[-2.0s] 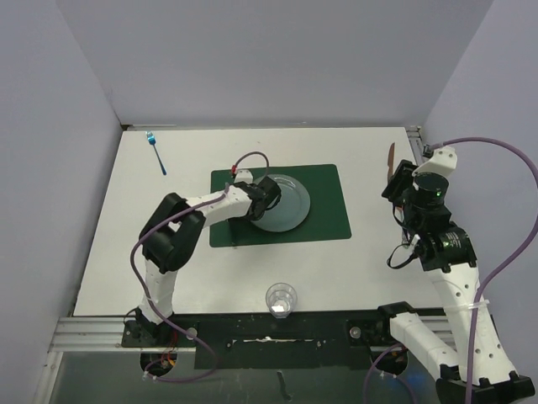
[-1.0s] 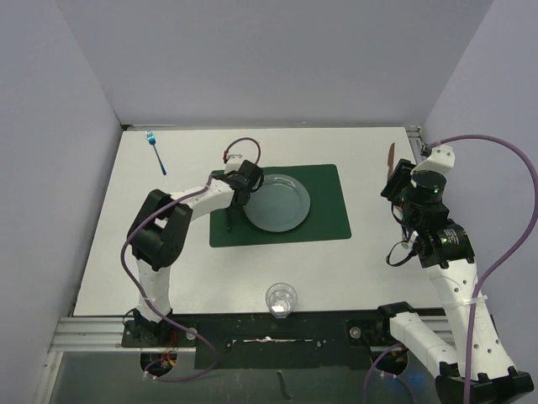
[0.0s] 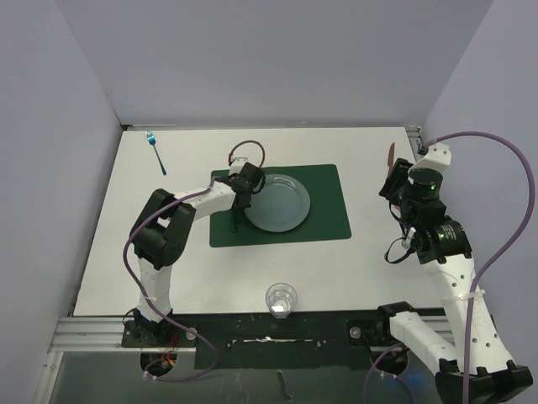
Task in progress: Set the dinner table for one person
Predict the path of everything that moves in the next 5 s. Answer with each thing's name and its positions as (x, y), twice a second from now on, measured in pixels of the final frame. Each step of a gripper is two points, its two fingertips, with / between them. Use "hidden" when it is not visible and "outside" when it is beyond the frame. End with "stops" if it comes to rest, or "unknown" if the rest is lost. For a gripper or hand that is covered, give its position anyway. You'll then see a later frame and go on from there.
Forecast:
robot's left gripper: (233, 204)/(234, 204) (234, 203)/(236, 203) (235, 202)/(236, 202) (228, 203)/(237, 203) (228, 203)/(238, 203) (210, 208)/(221, 205) (207, 218)/(216, 214) (203, 213)/(211, 209) (203, 212)/(211, 209) (206, 211)/(214, 208) (202, 203)/(211, 199)
robot's right gripper: (390, 178)/(406, 183) (390, 178)/(406, 183) (390, 179)/(406, 184) (389, 179)/(405, 184) (383, 182)/(399, 186) (360, 218)/(366, 219) (356, 216)/(358, 216) (343, 213)/(344, 213) (342, 214)/(343, 214) (342, 227)/(344, 228) (343, 220)/(345, 221)

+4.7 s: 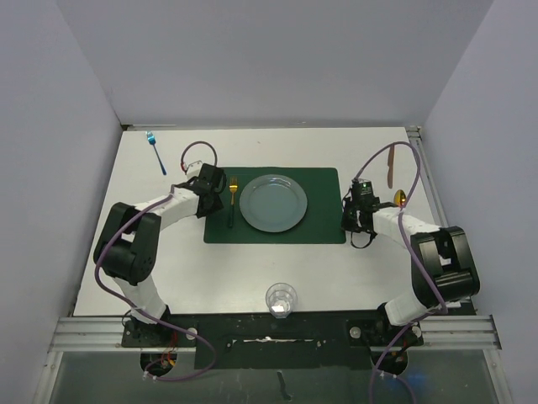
robot's left gripper: (206, 211)/(214, 208) (200, 196)/(209, 192) (206, 216)/(214, 213) (209, 209)/(215, 206) (209, 216)/(215, 213) (212, 220)/(218, 218) (214, 222)/(220, 220) (215, 222)/(220, 220) (209, 219)/(222, 214) (174, 169)/(191, 159) (158, 146)/(166, 141)
robot's right gripper: (343, 227)/(345, 227) (344, 212)/(345, 212) (343, 212)/(345, 213) (343, 213)/(345, 213) (342, 211)/(344, 212) (339, 217)/(341, 217) (337, 215)/(339, 215) (337, 213)/(339, 213) (337, 207)/(342, 208) (347, 177)/(354, 178) (350, 187)/(356, 188)

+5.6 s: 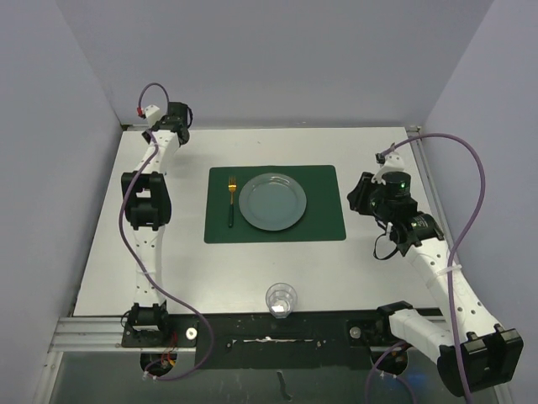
blue fork: (156, 152) (155, 151) (152, 151) (150, 153) (150, 155) (165, 155) (192, 169) (204, 183) (211, 193) (217, 203) (218, 207)
robot's left gripper: (155, 155)/(162, 149) (148, 165)/(155, 160) (152, 160)/(158, 153) (148, 156)/(148, 155) (148, 158)/(149, 157) (165, 154)/(166, 153) (191, 172)/(192, 172) (200, 182)/(201, 182) (211, 206)/(212, 206) (216, 208)/(217, 208) (214, 210)/(215, 210)
robot's right gripper: (349, 196)/(355, 196) (347, 199)/(353, 199) (343, 201)/(350, 202) (341, 204)/(347, 205) (340, 205)/(347, 205) (340, 200)/(347, 201) (341, 199)/(348, 200) (339, 200)/(345, 201) stops

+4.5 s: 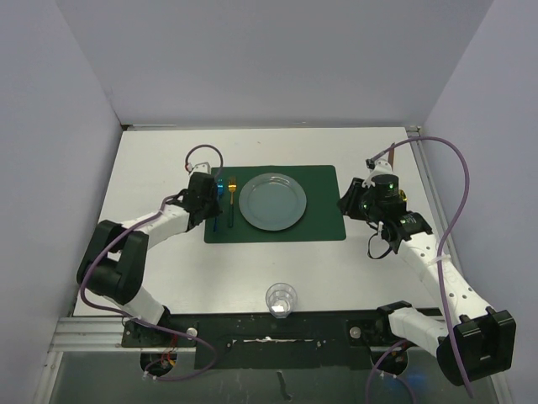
robot's left gripper: (215, 208)/(216, 208) (214, 210)/(215, 210) (216, 210)/(217, 210) (217, 208)/(218, 207) (217, 205)/(218, 205) (218, 202)/(219, 202) (216, 203)/(221, 202) (211, 202)/(220, 201) (200, 162)/(211, 159) (209, 175)/(218, 174) (211, 180)/(221, 179)
robot's right gripper: (338, 203)/(345, 204) (338, 203)/(345, 204) (338, 205)/(344, 206) (338, 206)/(345, 207) (338, 206)/(345, 207) (338, 207)/(344, 208) (338, 207)/(344, 208) (338, 207)/(344, 208) (340, 213)/(347, 214) (363, 186)/(370, 188) (401, 186)/(406, 188)

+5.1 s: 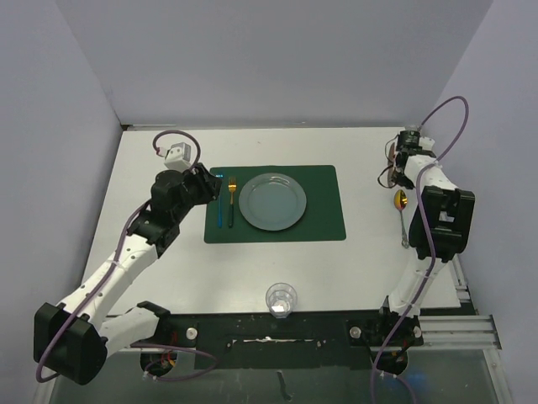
copper knife: (391, 165) (391, 165) (391, 165) (391, 165) (391, 165) (392, 163) (391, 165) (370, 174) (344, 182) (336, 187) (328, 191)
robot's right gripper: (402, 185)/(407, 187) (396, 176)/(403, 179) (390, 168)/(400, 172) (389, 169)/(399, 173) (388, 169)/(398, 172) (390, 169)/(393, 170) (389, 170)/(392, 171) (369, 178)/(372, 179) (343, 186)/(346, 187) (339, 181)/(342, 182) (327, 196)/(330, 196)

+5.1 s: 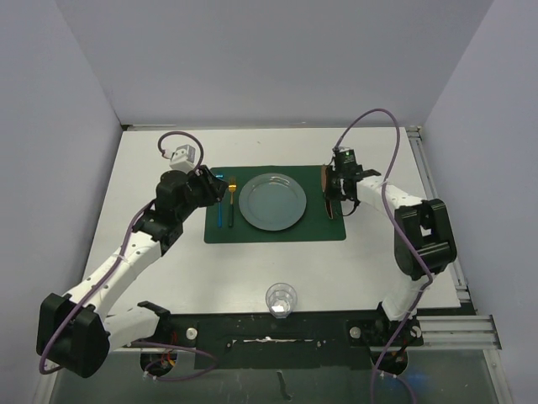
robot's left gripper: (218, 184)/(227, 183) (218, 184)/(226, 182) (217, 185)/(225, 183) (216, 185)/(225, 183) (216, 186)/(224, 184) (216, 186)/(224, 184) (218, 187)/(226, 186) (218, 197)/(227, 195) (216, 199)/(225, 198) (217, 201)/(225, 200) (218, 203)/(227, 202)
robot's right gripper: (326, 196)/(329, 196) (323, 205)/(327, 205) (326, 206)/(330, 206) (326, 205)/(330, 205) (323, 204)/(332, 205) (323, 199)/(334, 200) (354, 175)/(368, 178) (394, 205)/(408, 210) (395, 234)/(406, 238) (393, 232)/(402, 237) (397, 215)/(411, 221)

